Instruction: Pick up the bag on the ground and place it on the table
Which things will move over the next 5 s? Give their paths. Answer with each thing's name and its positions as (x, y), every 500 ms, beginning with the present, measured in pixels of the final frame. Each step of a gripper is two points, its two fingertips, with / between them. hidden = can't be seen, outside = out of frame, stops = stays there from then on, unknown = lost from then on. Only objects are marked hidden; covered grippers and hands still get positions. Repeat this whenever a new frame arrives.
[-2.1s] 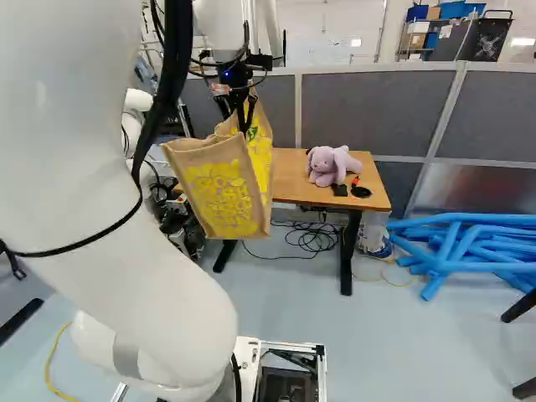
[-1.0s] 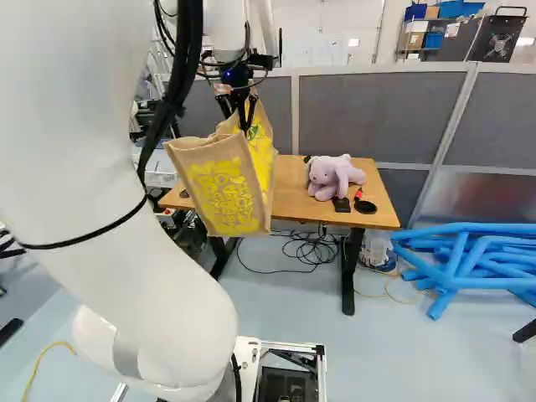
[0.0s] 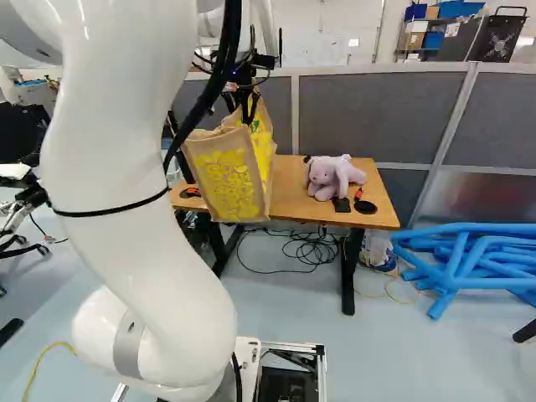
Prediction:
burlap tote bag with yellow print: (234, 165) (235, 160) (245, 157) (254, 154) (260, 157) (265, 162) (266, 166) stops
black two-finger gripper: (246, 129)/(250, 129) (247, 127)/(251, 127) (255, 124)/(260, 124) (264, 123)/(268, 123) (271, 126)/(275, 126) (276, 132)/(280, 132) (278, 138)/(282, 138) (279, 143)/(283, 143) (273, 142)/(288, 141) (267, 140)/(294, 140) (264, 136)/(295, 135)

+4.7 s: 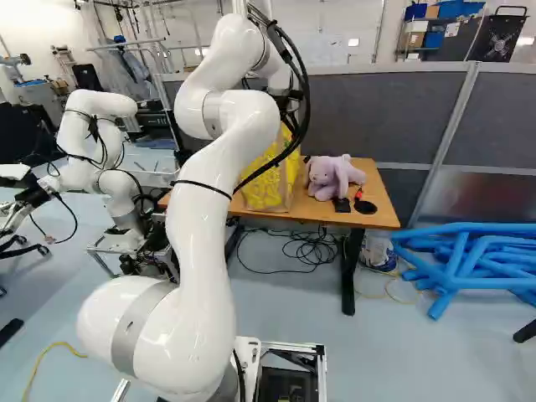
burlap tote bag with yellow print: (267, 167) (267, 167) (267, 167) (267, 167) (267, 167) (267, 167) (271, 163) (279, 156) (285, 149) stops
black two-finger gripper: (265, 140)/(296, 139) (263, 134)/(295, 133) (262, 127)/(294, 126) (260, 121)/(292, 121) (257, 115)/(291, 115) (255, 109)/(289, 109) stops

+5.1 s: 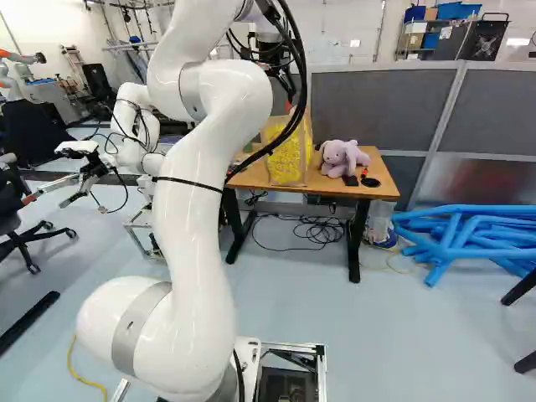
black two-finger gripper: (255, 109)/(289, 109) (254, 110)/(288, 110) (253, 112)/(288, 112) (252, 117)/(287, 117) (251, 124)/(287, 125) (249, 133)/(285, 134) (245, 144)/(283, 146) (239, 157)/(279, 160) (233, 169)/(276, 173) (228, 180)/(274, 183) (223, 191)/(271, 194)

